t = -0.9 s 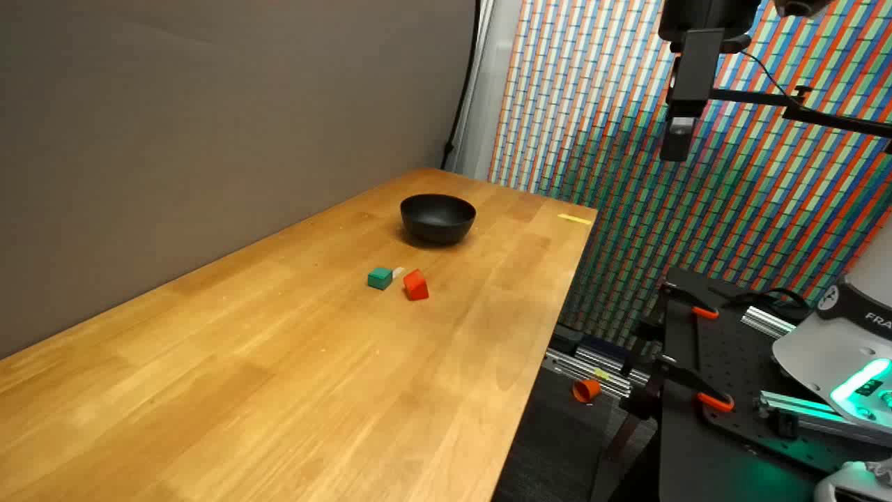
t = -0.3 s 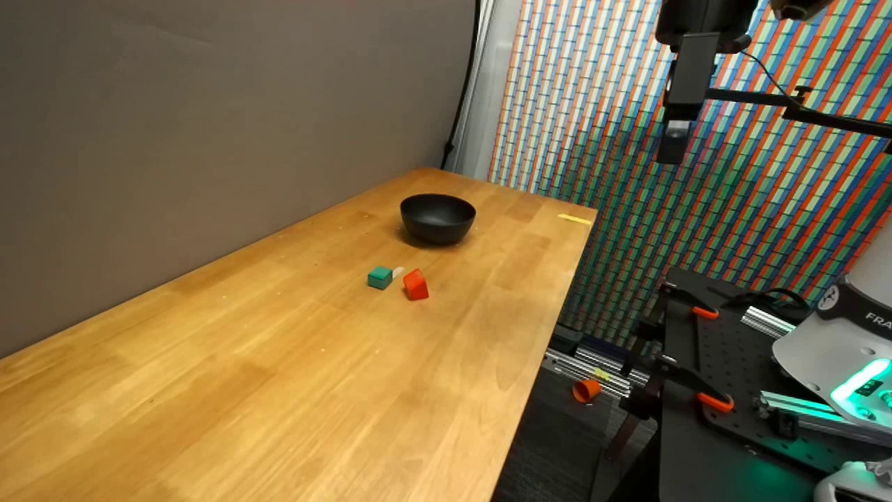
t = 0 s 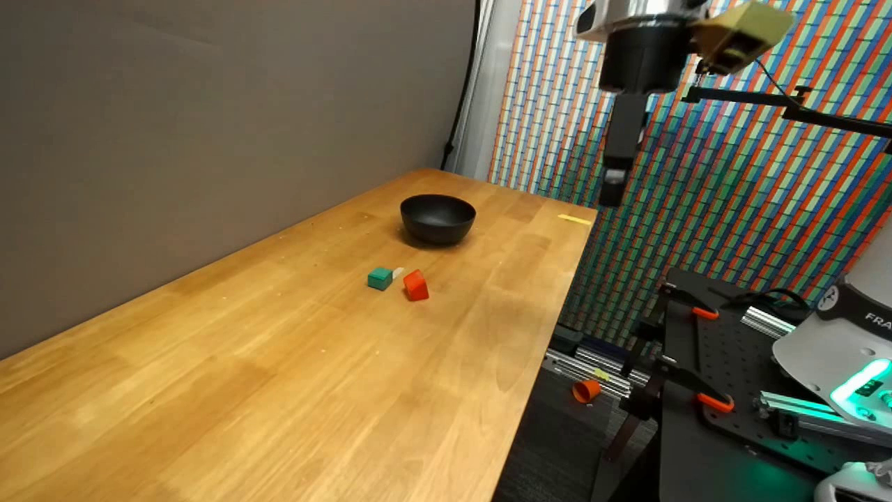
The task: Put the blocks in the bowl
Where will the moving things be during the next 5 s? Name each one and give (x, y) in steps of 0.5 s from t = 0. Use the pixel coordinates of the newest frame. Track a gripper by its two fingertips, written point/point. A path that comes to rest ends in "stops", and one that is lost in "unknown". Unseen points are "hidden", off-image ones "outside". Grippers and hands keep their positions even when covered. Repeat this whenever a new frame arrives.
red block: (415, 284) (415, 284) (415, 284) (415, 284) (415, 284) (416, 277) (419, 228) (431, 203) (442, 220) stops
gripper: (614, 193)/(610, 204) (526, 246)/(522, 272) (446, 258)/(442, 290) (414, 249)/(411, 279) (411, 263)/(410, 293) (416, 273)/(415, 287) (411, 215)/(408, 230) (434, 170)/(426, 187) (437, 182)/(419, 212) (413, 222)/(394, 250) (402, 246)/(384, 274)

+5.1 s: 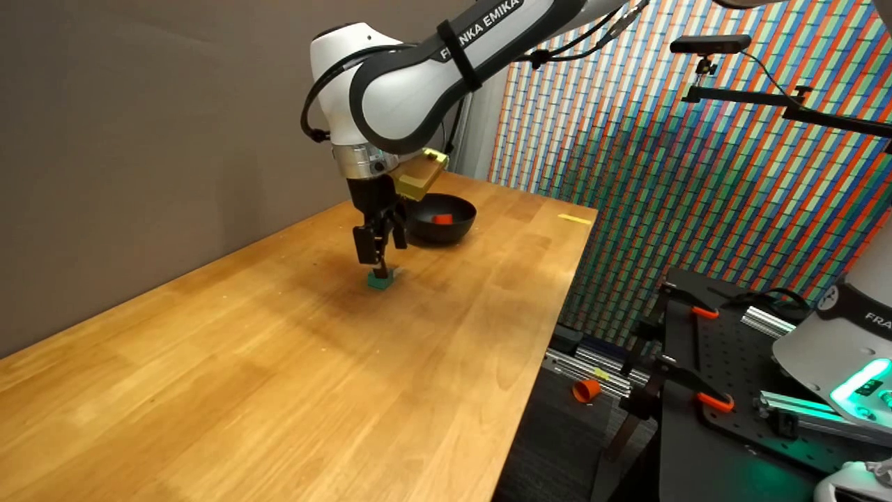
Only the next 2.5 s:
green block: (379, 278) (382, 277) (385, 266) (409, 213) hidden hidden
gripper: (401, 248)/(383, 276) (394, 263)/(379, 289) (388, 263)/(381, 275) (403, 199)/(396, 211) (446, 181)/(432, 199) (457, 200)/(435, 226)

